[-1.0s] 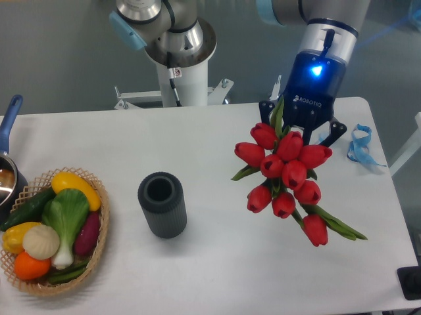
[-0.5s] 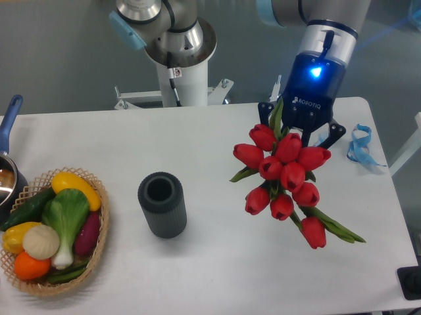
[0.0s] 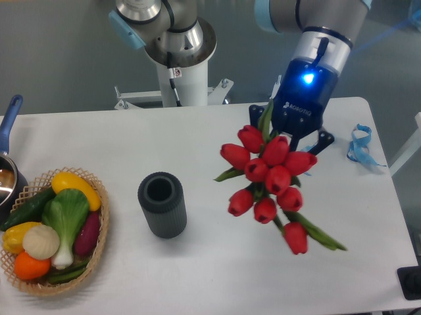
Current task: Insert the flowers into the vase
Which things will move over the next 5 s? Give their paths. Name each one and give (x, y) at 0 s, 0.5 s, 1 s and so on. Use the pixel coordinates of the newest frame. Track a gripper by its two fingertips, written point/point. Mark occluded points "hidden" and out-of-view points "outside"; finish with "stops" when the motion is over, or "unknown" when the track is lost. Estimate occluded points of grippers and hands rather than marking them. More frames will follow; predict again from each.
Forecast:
red tulip bouquet: (274, 180) (207, 180) (143, 159) (119, 150) (115, 151) (127, 160) (136, 169) (143, 178) (150, 187) (155, 194) (157, 189)
gripper: (279, 180)/(261, 173) (215, 187)/(198, 175) (142, 165)/(130, 150) (120, 161)/(110, 147) (128, 168)/(118, 155) (137, 172)/(127, 160) (155, 183)/(145, 171) (159, 194)/(149, 182) (160, 198)/(149, 184) (174, 206)/(148, 173) (183, 206)/(156, 175)

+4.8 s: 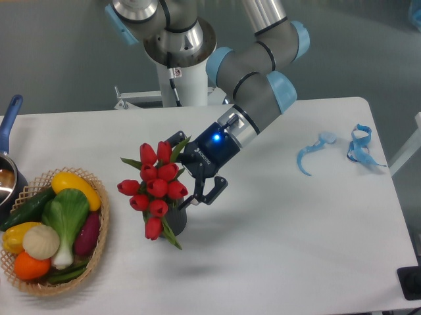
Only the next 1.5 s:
gripper: (181, 209)/(154, 177) (201, 196)/(172, 170) (269, 162)/(233, 147) (307, 124)/(269, 115)

